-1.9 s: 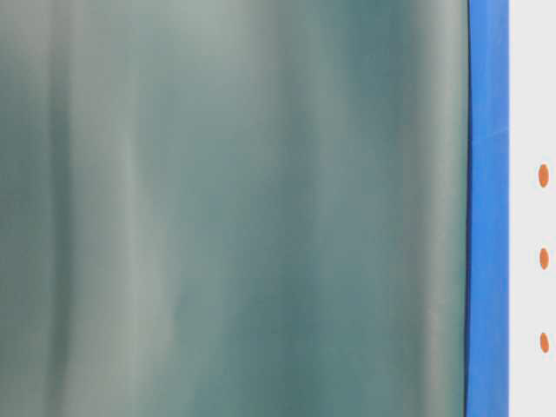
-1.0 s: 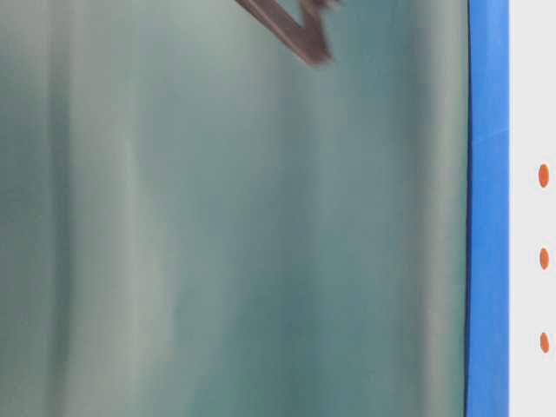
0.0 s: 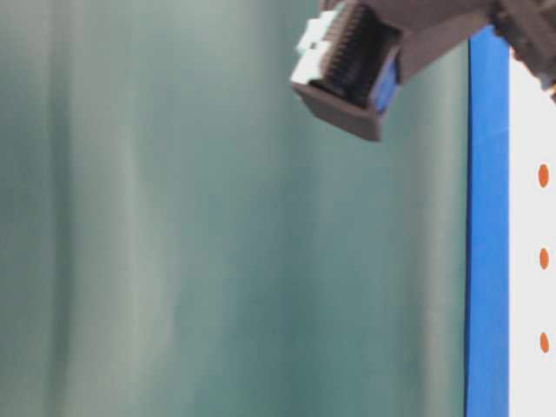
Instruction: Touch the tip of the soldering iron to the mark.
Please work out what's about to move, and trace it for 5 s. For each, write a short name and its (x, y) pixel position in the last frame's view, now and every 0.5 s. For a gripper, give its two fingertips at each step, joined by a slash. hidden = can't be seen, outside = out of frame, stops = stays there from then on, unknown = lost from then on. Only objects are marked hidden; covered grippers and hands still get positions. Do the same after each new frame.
red-handled soldering iron: hidden hidden hidden (446, 193) (410, 196) (367, 200) (388, 184) (403, 172) (409, 168) (442, 180) (495, 198)
black robot gripper: outside outside outside (483, 153)/(460, 169) (437, 166)/(417, 178) (385, 183)/(370, 187) (404, 167)/(389, 172) (417, 152)/(402, 160) (423, 147)/(408, 156) (457, 159)/(442, 168) (510, 179)/(495, 188)

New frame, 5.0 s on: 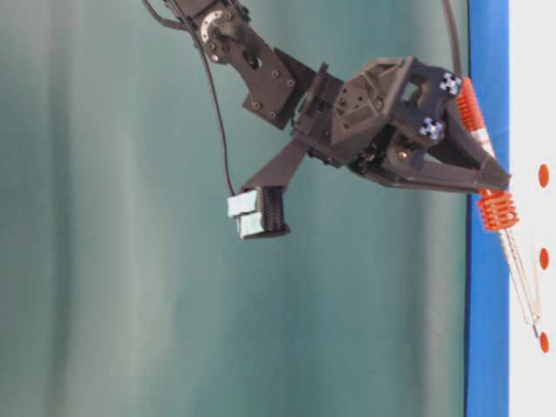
red-handled soldering iron: (495, 198) (501, 200) (503, 199) (504, 198) (452, 201) (386, 203) (364, 175) (370, 127) (398, 100) (459, 107) (499, 113)
black robot gripper: (510, 179)/(495, 188) (516, 178)/(501, 187) (518, 177)/(503, 186) (519, 175)/(504, 185) (468, 181)/(452, 188) (401, 183)/(386, 190) (379, 155)/(365, 162) (385, 106)/(371, 115) (412, 78)/(398, 89) (472, 83)/(458, 96) (516, 88)/(499, 102)

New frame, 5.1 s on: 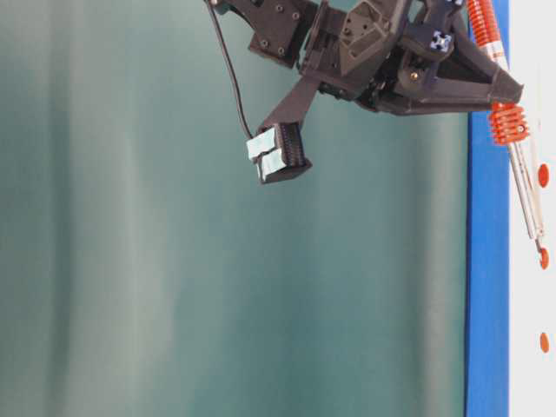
red-handled soldering iron: (505, 114) (507, 114) (510, 115) (448, 121) (386, 128) (338, 124) (348, 80) (351, 42) (365, 29) (391, 30) (446, 35)
black robot gripper: (522, 89)/(505, 103) (524, 89)/(507, 103) (527, 88)/(510, 103) (466, 96)/(449, 110) (404, 104)/(388, 116) (355, 102)/(340, 113) (363, 58)/(348, 69) (366, 19)/(351, 32) (380, 6)/(365, 20) (404, 8)/(389, 22) (460, 10)/(444, 26)

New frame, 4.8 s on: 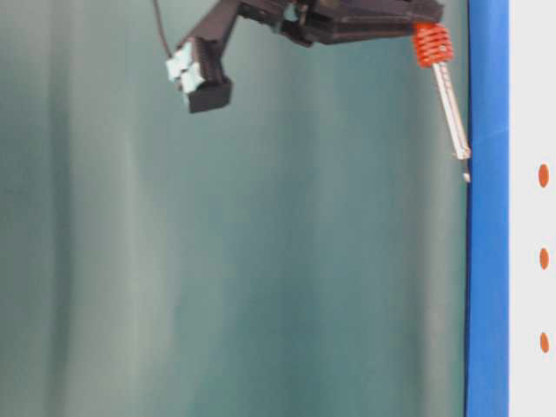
red-handled soldering iron: (430, 35) (472, 35) (505, 35) (507, 35) (508, 35) (508, 35) (458, 40) (369, 46) (347, 33) (358, 30) (377, 84)
black robot gripper: (443, 10)/(428, 26) (487, 9)/(470, 26) (522, 8)/(504, 25) (524, 7)/(506, 24) (525, 7)/(507, 23) (525, 7)/(507, 23) (474, 13)/(457, 29) (385, 22)/(370, 35) (364, 10)/(347, 22) outside outside

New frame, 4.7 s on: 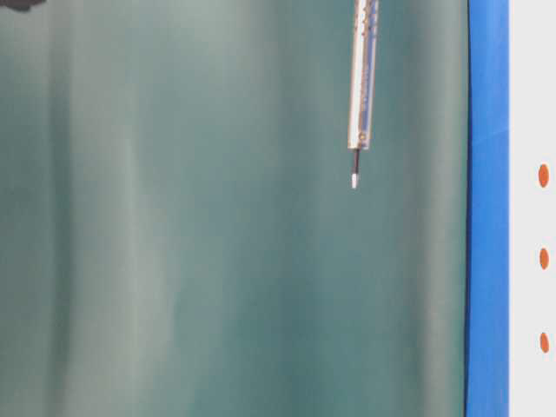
red-handled soldering iron: (365, 35) (386, 118) (407, 202) (420, 252) hidden hidden hidden hidden hidden hidden hidden
black robot gripper: outside outside outside (458, 219)/(430, 235) outside outside outside outside (554, 205)/(480, 213) (438, 229)/(414, 225) (342, 147)/(332, 150)

